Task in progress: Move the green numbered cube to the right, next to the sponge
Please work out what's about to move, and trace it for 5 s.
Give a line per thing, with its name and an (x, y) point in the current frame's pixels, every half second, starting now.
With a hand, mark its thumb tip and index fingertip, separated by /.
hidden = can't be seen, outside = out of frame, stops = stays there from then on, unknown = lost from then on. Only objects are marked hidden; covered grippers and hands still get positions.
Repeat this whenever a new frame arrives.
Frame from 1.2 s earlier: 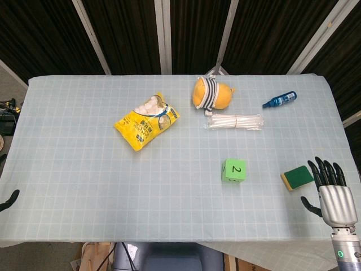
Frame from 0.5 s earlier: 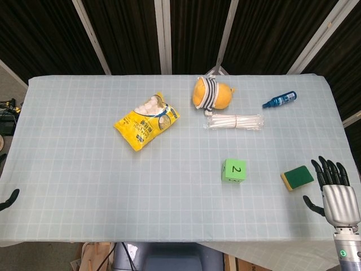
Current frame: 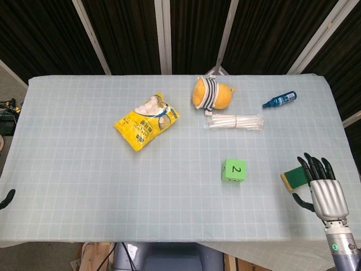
green numbered cube: (234, 171) (234, 171) (234, 171) (234, 171) (234, 171) (234, 171) (234, 171) (235, 171) (241, 171) (246, 172) (250, 172)
right robot hand: (294, 194)/(298, 158) (279, 184)/(272, 157) (254, 184)/(243, 168) (235, 180)/(223, 164) (228, 180)/(217, 165) (229, 182)/(219, 169) (230, 183)/(220, 171) (234, 185)/(225, 173) (241, 187)/(233, 175) (249, 190)/(240, 179) (257, 192)/(248, 181)

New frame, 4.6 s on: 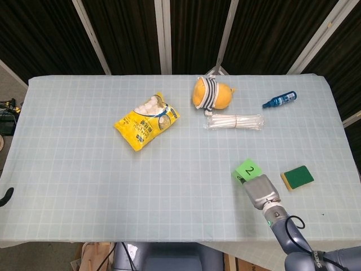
green numbered cube: (247, 172) (251, 172) (254, 171) (257, 169) (260, 168) (261, 166) (259, 164) (262, 165) stops
right robot hand: (250, 191)/(241, 180) (258, 192)/(250, 181) (265, 190)/(257, 179) (272, 189)/(264, 177) (278, 186)/(271, 173) (280, 181)/(274, 167) (279, 176)/(272, 162) (285, 170)/(281, 156) (294, 151)/(294, 125) (297, 162)/(302, 132) (297, 174)/(306, 143)

